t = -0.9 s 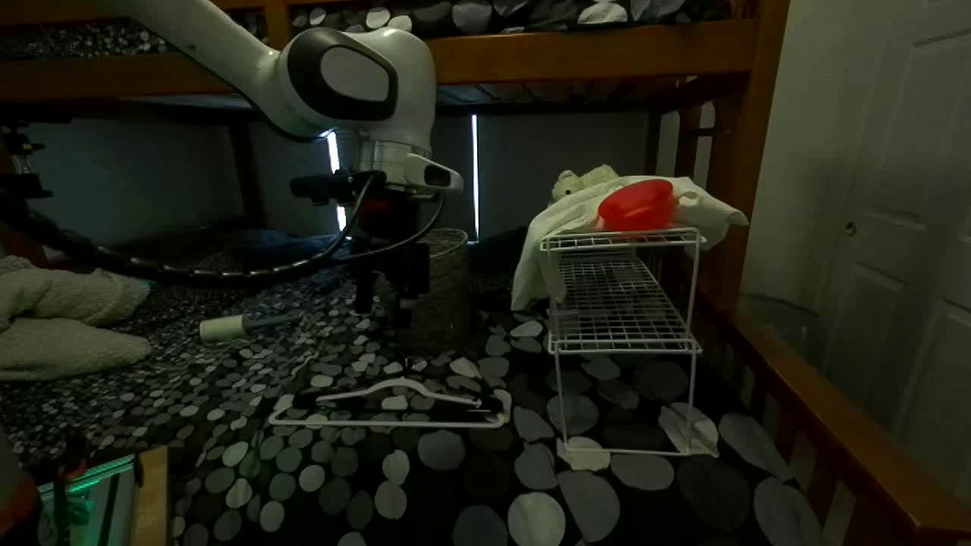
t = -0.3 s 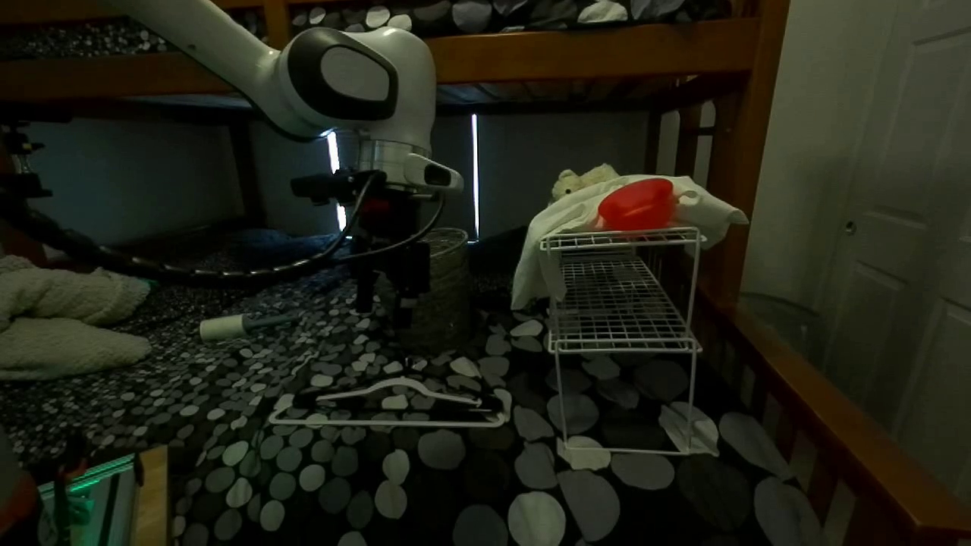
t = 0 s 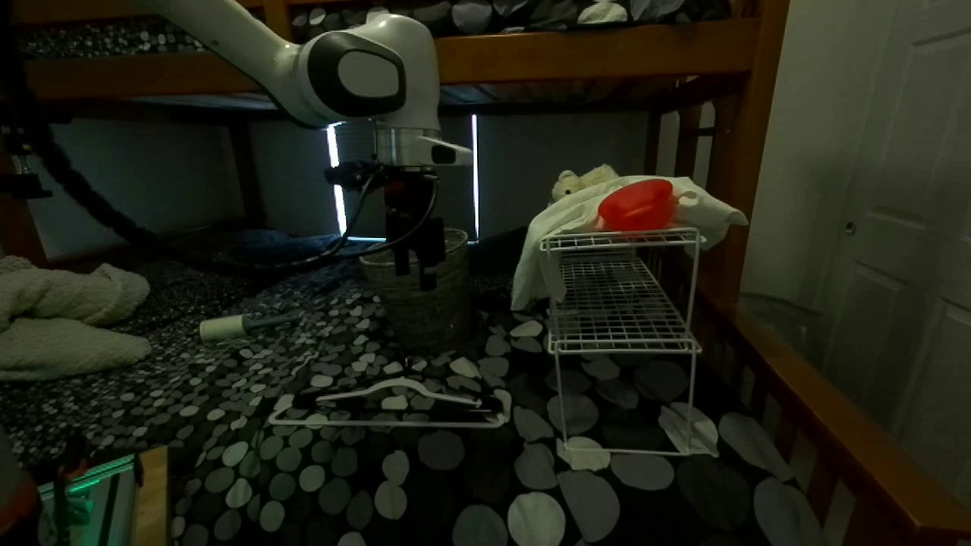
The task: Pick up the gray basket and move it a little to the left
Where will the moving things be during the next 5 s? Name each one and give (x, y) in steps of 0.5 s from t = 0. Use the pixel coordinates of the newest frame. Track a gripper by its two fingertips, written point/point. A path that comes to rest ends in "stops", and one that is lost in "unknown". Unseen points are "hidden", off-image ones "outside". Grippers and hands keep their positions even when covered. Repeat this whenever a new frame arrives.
gray woven basket: (420, 291) (420, 291) (420, 291) (420, 291) (420, 291) (419, 291) (398, 270) (337, 251) (262, 236) (254, 263) (255, 288)
gripper: (428, 291)/(403, 278) (449, 256)/(433, 240) (445, 259)/(427, 245) (444, 262)/(423, 251) (443, 273)/(432, 267) (443, 271)/(441, 270) (433, 242)/(430, 240) (401, 197)/(397, 195) (335, 209)/(330, 205) (323, 258)/(319, 256) (321, 241)/(317, 238)

